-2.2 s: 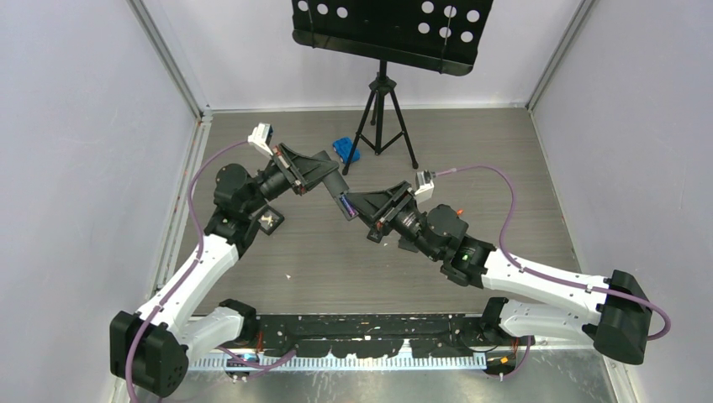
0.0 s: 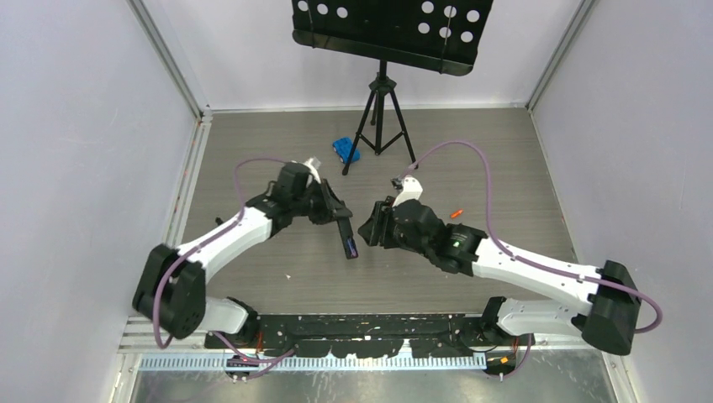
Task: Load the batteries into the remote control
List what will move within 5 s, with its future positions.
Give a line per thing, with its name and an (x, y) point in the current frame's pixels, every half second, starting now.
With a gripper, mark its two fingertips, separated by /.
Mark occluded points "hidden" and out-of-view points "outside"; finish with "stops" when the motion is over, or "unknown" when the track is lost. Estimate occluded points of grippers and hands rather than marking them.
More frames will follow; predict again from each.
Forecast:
black remote with open battery compartment: (345, 232) (350, 240) (352, 244) (351, 244) (334, 237) (322, 227) (325, 222) (335, 219) (348, 213) (362, 206) (366, 201)
purple and blue battery: (352, 246) hidden hidden hidden hidden (398, 255) (396, 256) hidden hidden (370, 218) (372, 223)
robot's left gripper: (348, 215)/(350, 214) (353, 226)/(356, 225) (346, 230)/(349, 230) (349, 228)/(353, 228) (331, 218)/(335, 218) (316, 207)/(319, 207) (329, 206)/(333, 205) (338, 205)/(341, 205) (363, 186)/(365, 186) (370, 185)/(371, 184) (374, 180)/(375, 179)
robot's right gripper: (360, 230)/(376, 229) (373, 247)/(388, 249) (370, 258)/(386, 261) (378, 262)/(394, 265) (386, 257)/(403, 259) (394, 252)/(402, 252) (396, 252)/(400, 252) (397, 248)/(398, 248) (383, 206)/(383, 206) (372, 206)/(372, 206) (369, 211)/(370, 211)

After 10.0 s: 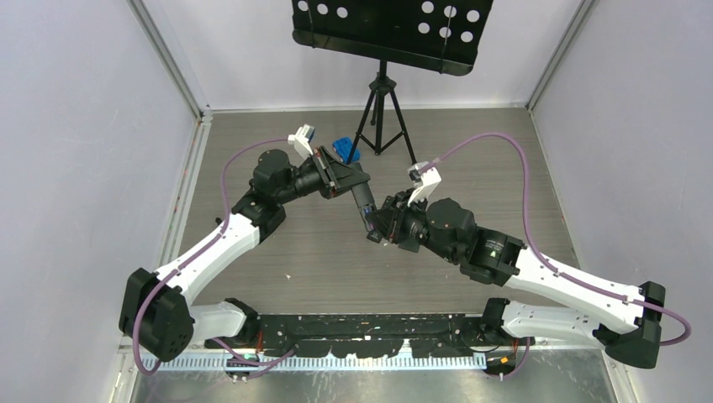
black remote with open battery compartment: (363, 198) (360, 195) (357, 192) (359, 191) (360, 190) stops
purple and blue battery: (369, 219) (367, 216) (363, 212) (368, 209) (369, 207) (369, 206) hidden (369, 206) (368, 205) hidden hidden
robot's left gripper: (366, 175)/(367, 173) (364, 172)/(365, 170) (362, 171)/(363, 170) (361, 170)/(361, 169) (361, 168)/(361, 166) stops
robot's right gripper: (368, 217)/(370, 217) (364, 214)/(365, 214) (362, 212)/(367, 211) (360, 213)/(374, 209) (377, 209)/(396, 206) (363, 214)/(379, 219) (358, 197)/(369, 205) (358, 193)/(365, 200) (363, 191)/(365, 194) (361, 191)/(368, 199) (372, 193)/(377, 198)

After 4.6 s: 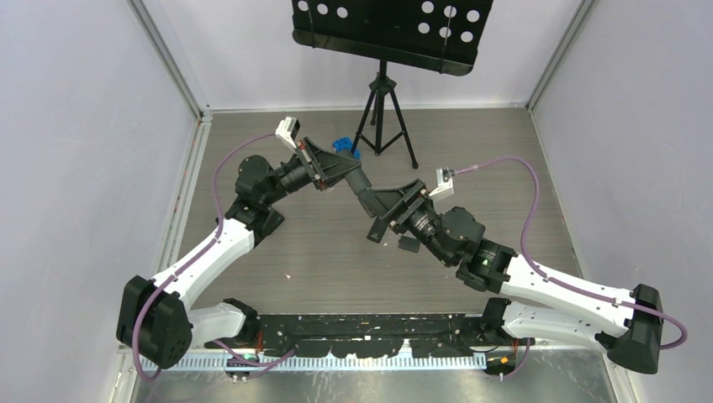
black remote with open battery compartment: (359, 185) (358, 185) (358, 186) (353, 205) (349, 222) (348, 224) (348, 224) (350, 222) (353, 222) (356, 221) (358, 218)
purple and blue battery: hidden hidden (364, 205) (358, 225) (352, 243) (350, 244) (350, 244) (354, 242) (358, 240) stops
small dark battery: hidden hidden hidden hidden (436, 226) (436, 226) (435, 226) (420, 225) (388, 228) (371, 236) (366, 235)
robot's left gripper: (360, 162)/(360, 161) (360, 163)/(360, 162) (358, 163)/(358, 162) (355, 185)/(356, 184) (355, 205)/(356, 205) (355, 207)/(356, 208) (355, 207)/(357, 207) (356, 206)/(358, 205) (360, 204)/(361, 203) stops
robot's right gripper: (361, 191)/(369, 199) (371, 195)/(376, 199) (366, 197)/(369, 198) (394, 203)/(408, 208) (436, 197)/(455, 207) (436, 220)/(448, 224) (436, 226)/(441, 227) (428, 222)/(429, 222) (382, 219)/(384, 219) (370, 237)/(371, 237) (367, 237)/(368, 237)

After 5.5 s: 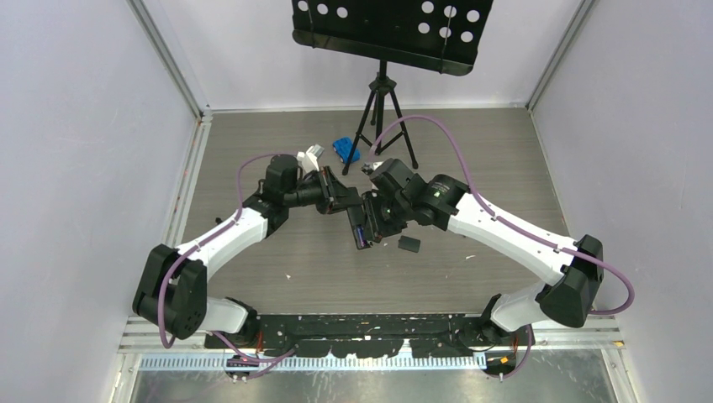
black remote with open battery compartment: (358, 218) (359, 217) (360, 205) (360, 196) (358, 194) (356, 194) (355, 194) (348, 199) (342, 204) (335, 205) (332, 206)
purple and blue battery: (361, 236) (363, 236) (366, 218) (367, 207) (365, 206) (364, 207) (362, 208) (356, 215) (351, 222) (343, 223) (339, 223)
small dark battery: (365, 235) (361, 236) (364, 219) (364, 209) (362, 207) (361, 208) (359, 209) (353, 216) (346, 224) (339, 225) (335, 225)
robot's left gripper: (362, 203)/(364, 201) (361, 202)/(363, 200) (363, 191)/(363, 189) (360, 180)/(360, 176) (357, 177)/(356, 173) (357, 177)/(356, 174) (357, 178)/(357, 176) (357, 179)/(358, 178) (344, 183)/(345, 182) (336, 189)/(338, 187) (332, 188)/(333, 186)
robot's right gripper: (365, 237)/(371, 235) (361, 232)/(372, 230) (369, 219)/(388, 226) (370, 201)/(377, 212) (370, 199)/(373, 208) (367, 199)/(369, 204) (365, 199)/(370, 210) (366, 208)/(375, 210) (389, 202)/(411, 202) (403, 236)/(425, 227) (403, 255)/(421, 242)

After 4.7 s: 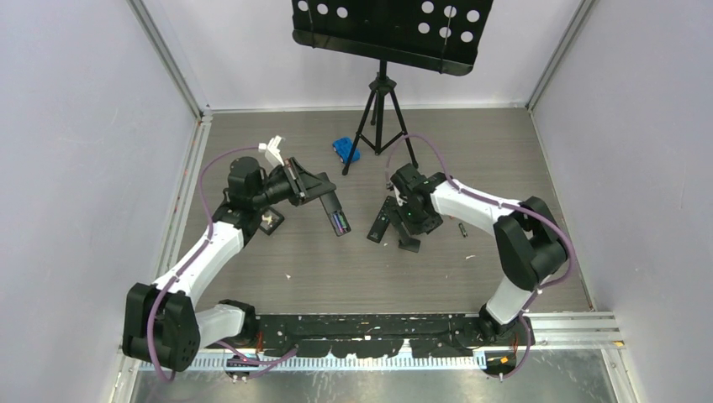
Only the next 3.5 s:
robot's right gripper: (405, 243)/(426, 232) (403, 254)/(421, 241) (406, 251)/(417, 244) (402, 251)/(413, 245) (394, 255)/(406, 252) (393, 246)/(414, 236) (390, 236)/(403, 231) (399, 249)/(417, 246)

